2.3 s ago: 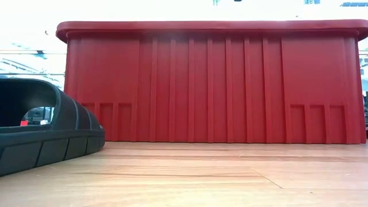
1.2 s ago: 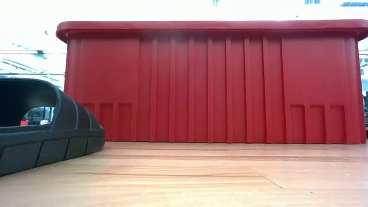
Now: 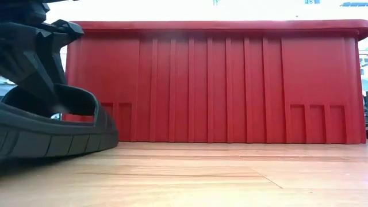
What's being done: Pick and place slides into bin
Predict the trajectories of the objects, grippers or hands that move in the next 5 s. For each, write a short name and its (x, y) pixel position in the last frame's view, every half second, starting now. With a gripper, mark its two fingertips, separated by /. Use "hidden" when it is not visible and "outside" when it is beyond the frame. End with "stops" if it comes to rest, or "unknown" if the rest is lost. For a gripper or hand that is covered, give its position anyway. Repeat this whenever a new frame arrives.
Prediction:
black slide sandal: (52, 124) (41, 102) (49, 30) hidden hidden hidden hidden hidden (177, 20) (163, 43) hidden
left gripper: (61, 109)/(68, 102) (45, 78)/(53, 72) outside outside outside outside outside outside (174, 33)/(178, 30) (161, 52)/(167, 48) (152, 81)/(158, 77)

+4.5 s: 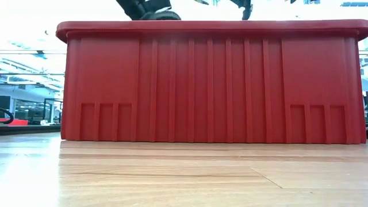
left gripper: (161, 52)/(167, 48) (152, 81)/(158, 77) (148, 95)/(154, 91) (146, 104)/(152, 101) (142, 108)/(153, 104) (138, 108)/(158, 102) (135, 102)/(161, 95) (131, 69)/(160, 59) (125, 33)/(156, 17) outside outside

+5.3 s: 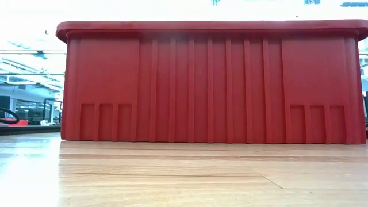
left gripper: outside outside outside outside outside outside (93, 0)/(91, 0) (85, 0)/(83, 0) (77, 0)/(76, 0) (73, 0)/(75, 0) (77, 0)/(82, 0)
right gripper: outside outside outside outside outside outside (315, 0)/(321, 0) (324, 0)/(330, 0) (334, 0)/(339, 0) (337, 0)/(344, 0) (332, 0)/(340, 0)

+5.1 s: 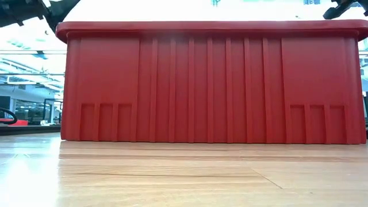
left gripper: (78, 0)/(84, 0) (80, 3)/(81, 15) (82, 7)/(78, 29) (78, 11)/(76, 31) (72, 16)/(75, 29) stops
right gripper: (331, 0)/(339, 0) (320, 0)/(331, 11) (310, 0)/(324, 22) (303, 2)/(316, 27) (297, 5)/(308, 32) (294, 6)/(306, 30) (291, 8)/(305, 28) stops

